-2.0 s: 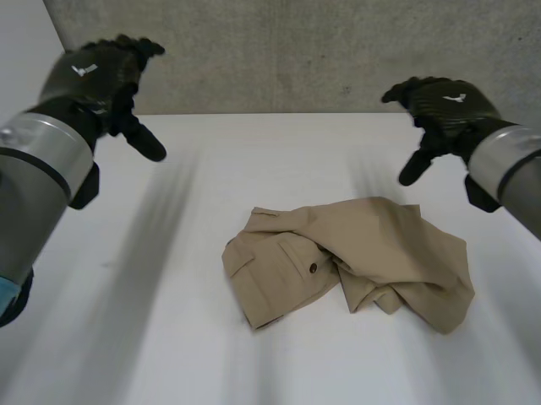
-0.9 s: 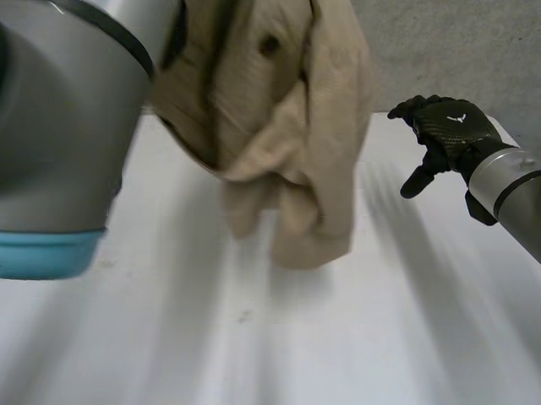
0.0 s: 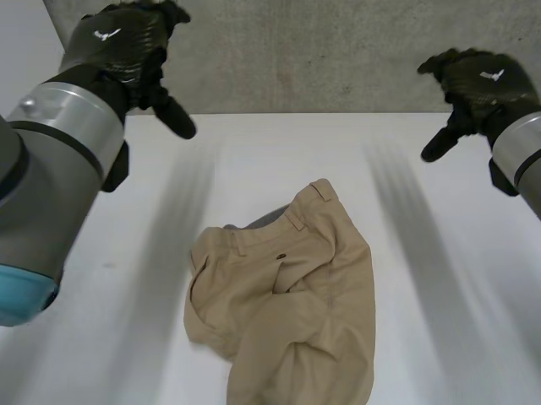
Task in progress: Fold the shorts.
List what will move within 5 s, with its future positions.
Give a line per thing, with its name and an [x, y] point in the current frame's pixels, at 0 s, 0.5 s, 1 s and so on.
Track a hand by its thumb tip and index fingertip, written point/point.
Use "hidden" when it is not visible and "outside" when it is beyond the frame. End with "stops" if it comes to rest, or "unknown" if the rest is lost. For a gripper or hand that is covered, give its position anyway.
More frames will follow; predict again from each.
khaki shorts: [286, 302] [286, 302] [286, 302] [284, 292] [278, 253] [245, 257] [252, 253] [251, 250] [251, 248] [238, 241] [211, 228]
left black-gloved robot hand: [191, 133]/[187, 18] [148, 139]/[146, 34] [161, 186]/[162, 97] [196, 249]/[197, 194] [222, 119]/[225, 99] [262, 143]/[267, 66] [209, 196]/[214, 111] [215, 254]/[220, 175] [220, 312]/[225, 239] [200, 300]/[206, 246] [150, 203]/[158, 182]
right black-gloved robot hand: [426, 157]/[420, 70] [448, 139]/[448, 50] [412, 176]/[390, 100] [354, 228]/[314, 182] [372, 213]/[353, 183] [305, 236]/[289, 179] [373, 214]/[337, 157] [358, 216]/[327, 171] [343, 217]/[318, 185] [337, 228]/[310, 198] [340, 251]/[304, 210]

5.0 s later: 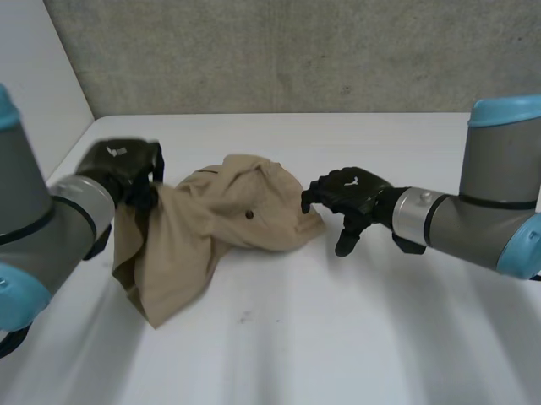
khaki shorts: [211, 228] [200, 233] [192, 235] [213, 237] [242, 245] [252, 249] [252, 250] [256, 192] [286, 181] [299, 198] [303, 214]
left black-gloved robot hand: [150, 202]/[158, 181] [140, 212]/[144, 192] [136, 226]/[142, 190] [145, 272]/[155, 216] [158, 320]/[169, 264] [170, 333]/[180, 290] [181, 326]/[191, 300] [128, 180]/[136, 152] outside [192, 110]/[186, 30] [216, 191]/[225, 114]
right black-gloved robot hand: [341, 251]/[305, 210] [317, 245]/[288, 205] [296, 226]/[277, 196] [320, 200]/[308, 178] [363, 200]/[356, 180] [383, 213]/[376, 194] [386, 223]/[379, 205] [428, 143]/[414, 123] [478, 39]/[459, 16] [402, 133]/[389, 65] [427, 210]/[401, 154]

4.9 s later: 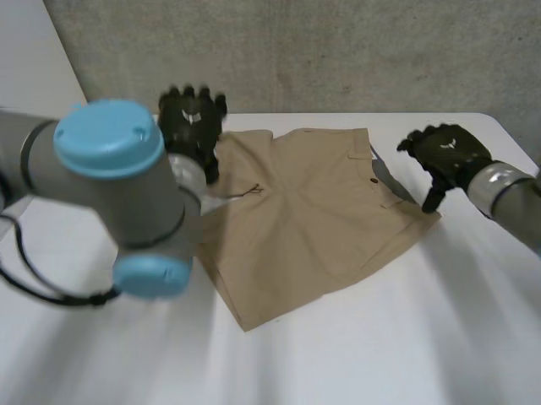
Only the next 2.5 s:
khaki shorts: [303, 214] [303, 214] [303, 214] [306, 210] [305, 233] [310, 258]
left black-gloved robot hand: [213, 179]/[221, 99] [230, 241]/[239, 177] [246, 304]/[256, 254] [232, 289]/[240, 257] [184, 323]/[197, 290] [167, 308]/[183, 276]
right black-gloved robot hand: [427, 209]/[400, 149] [428, 215]/[408, 177] [428, 222]/[415, 205] [427, 237]/[416, 225] [441, 279]/[429, 267] [457, 300]/[444, 286]

